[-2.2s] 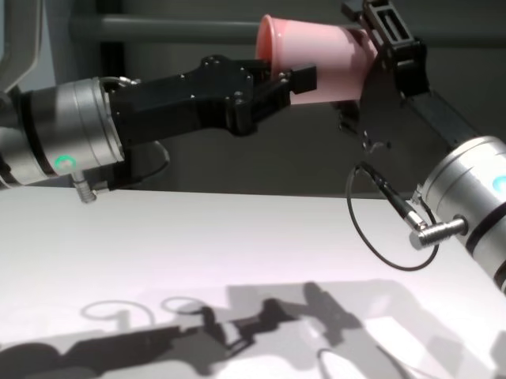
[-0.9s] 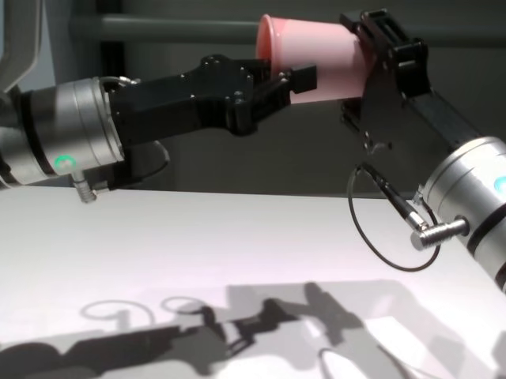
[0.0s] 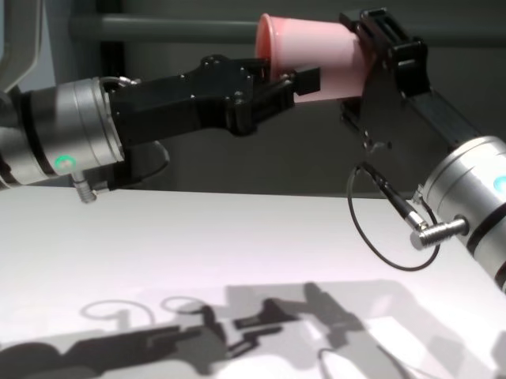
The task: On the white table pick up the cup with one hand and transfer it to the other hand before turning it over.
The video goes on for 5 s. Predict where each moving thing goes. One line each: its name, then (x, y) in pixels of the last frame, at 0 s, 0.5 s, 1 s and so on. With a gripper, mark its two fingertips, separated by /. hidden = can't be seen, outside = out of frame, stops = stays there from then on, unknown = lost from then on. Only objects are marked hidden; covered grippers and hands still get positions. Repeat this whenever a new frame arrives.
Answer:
pink plastic cup: (313, 60) (313, 60) (313, 60) (313, 60) (313, 60) (313, 61) (312, 61) (312, 61) (312, 61) (312, 61) (336, 59)
robot's left gripper: (316, 64)/(323, 70) (315, 58)/(333, 74) (309, 53)/(340, 80) (304, 52)/(340, 84) (276, 62)/(309, 97) (203, 65)/(238, 95) (129, 75)/(177, 96) (104, 125)/(157, 143) (96, 183)/(151, 199) (98, 207)/(152, 227) (100, 206)/(154, 227)

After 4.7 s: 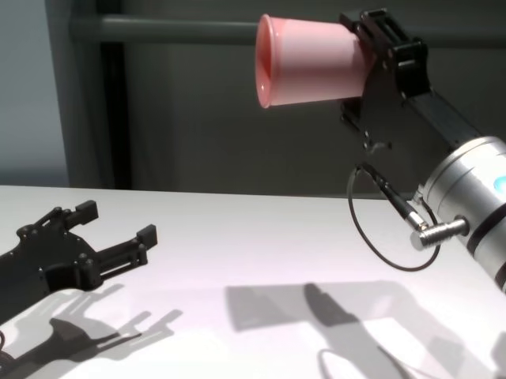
pink plastic cup: (312, 61) (351, 58) (390, 56) (416, 55) (394, 73) (383, 106) (375, 147) (347, 185) (317, 219) (304, 250) (298, 268)
robot's right gripper: (351, 20)/(340, 80) (369, 24)/(360, 83) (425, 18)/(420, 77) (444, 3)/(448, 61) (411, 15)/(435, 62) (384, 49)/(425, 80) (361, 102)/(411, 114) (327, 144)/(378, 146) (294, 181)/(342, 178) (277, 215)/(325, 209) (270, 238)/(319, 229)

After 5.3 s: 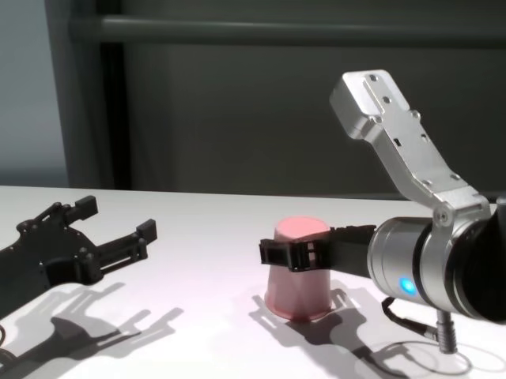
robot's right gripper: (268, 242)/(321, 233) (264, 242)/(327, 231) (263, 238)/(328, 228) (263, 212)/(328, 203) (270, 179)/(336, 169) (293, 177)/(356, 159) (331, 184)/(394, 168) (373, 201)/(437, 194) (392, 224)/(457, 220) stops

